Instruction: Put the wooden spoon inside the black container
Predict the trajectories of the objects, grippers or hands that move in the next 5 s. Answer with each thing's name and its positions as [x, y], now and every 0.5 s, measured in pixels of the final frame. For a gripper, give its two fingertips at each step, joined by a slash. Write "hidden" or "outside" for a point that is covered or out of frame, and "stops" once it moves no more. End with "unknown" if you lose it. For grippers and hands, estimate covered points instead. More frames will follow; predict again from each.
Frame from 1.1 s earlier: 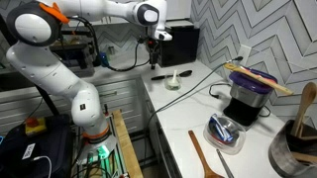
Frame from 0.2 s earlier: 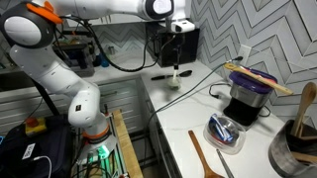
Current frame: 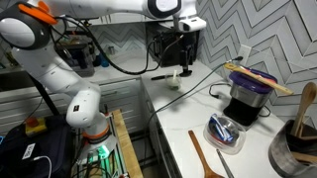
gripper: [186, 74]/[190, 66] [191, 76]/[196, 67] [206, 92]/[218, 83] [198, 126]/[221, 120] [180, 136]/[207, 133] [183, 148]/[205, 141] [175, 174]/[197, 167] [172, 176]/[194, 172] [178, 163]/[197, 157] [185, 160]/[204, 155] [195, 163]/[214, 159]

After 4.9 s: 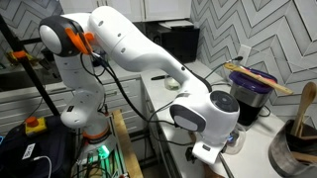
brown wooden spoon: [204, 161] [205, 162] [205, 162] [209, 155] [224, 126] [246, 88] [265, 70] [285, 58] hidden [314, 130] [310, 125]
gripper: [192, 162]/[212, 157] [197, 167]/[215, 164] [201, 169]/[211, 168] [204, 171]/[210, 169] [212, 148]/[219, 145] [235, 92]/[240, 88] [257, 88]/[260, 83] [302, 69]/[301, 63] outside outside outside

